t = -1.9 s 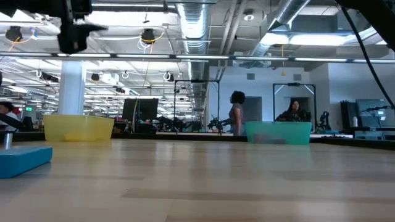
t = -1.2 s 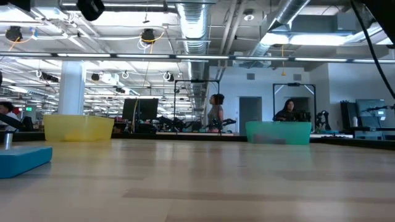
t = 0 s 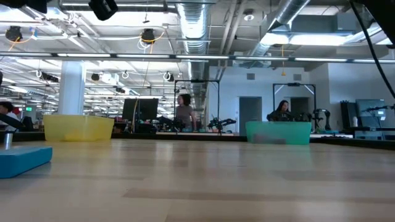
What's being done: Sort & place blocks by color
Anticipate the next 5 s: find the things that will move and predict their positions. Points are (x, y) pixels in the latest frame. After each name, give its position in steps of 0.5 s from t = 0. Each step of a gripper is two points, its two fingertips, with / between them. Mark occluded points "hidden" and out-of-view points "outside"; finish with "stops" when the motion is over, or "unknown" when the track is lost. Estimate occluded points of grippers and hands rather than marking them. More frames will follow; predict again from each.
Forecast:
robot's left gripper: outside outside outside outside outside (106, 37)/(104, 26) (85, 35)/(81, 21) outside outside outside outside
robot's right gripper: outside outside outside outside outside outside outside outside outside outside (140, 39)/(144, 54)

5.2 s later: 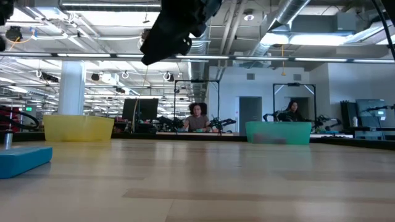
robot's left gripper: outside (2, 79)/outside outside outside outside outside outside outside outside (93, 78)/(56, 80) (69, 112)/(17, 113)
robot's right gripper: (144, 50)/(146, 62) (152, 44)/(148, 56) (157, 42)/(154, 53) (150, 49)/(149, 58) (149, 89)/(151, 99) (144, 82)/(148, 92) (140, 80)/(143, 89) (142, 70)/(144, 81) (200, 61)/(198, 68) (265, 50)/(262, 59) (294, 56)/(289, 66)

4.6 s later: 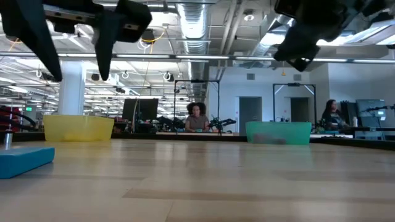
flat blue block: (18, 161) (18, 161) (16, 161) (39, 139) (77, 104) hidden hidden hidden hidden hidden hidden
robot's left gripper: (99, 78)/(59, 79) (53, 128)/outside (40, 166)/outside (49, 161)/(30, 162) (37, 75)/(22, 73) outside outside outside (63, 35)/(51, 19) (180, 19)/(180, 18) (167, 20)/(167, 20)
robot's right gripper: (277, 48)/(273, 57) (295, 57)/(290, 67) (287, 52)/(284, 62) (280, 50)/(279, 60) (242, 54)/(244, 62) (234, 65)/(237, 71) (229, 61)/(235, 73) (230, 33)/(233, 48) outside outside outside

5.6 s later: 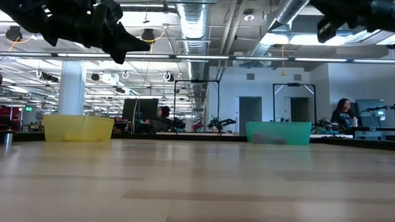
robot's left gripper: (150, 47)/(150, 47) (133, 36)/(133, 36) (131, 47)/(131, 47) (109, 47)/(109, 47) (101, 60)/(101, 60) stops
robot's right gripper: outside/(310, 0) outside (329, 4)/(329, 4) (333, 6)/(332, 6) (332, 33)/(332, 34) (332, 40)/(330, 41) stops

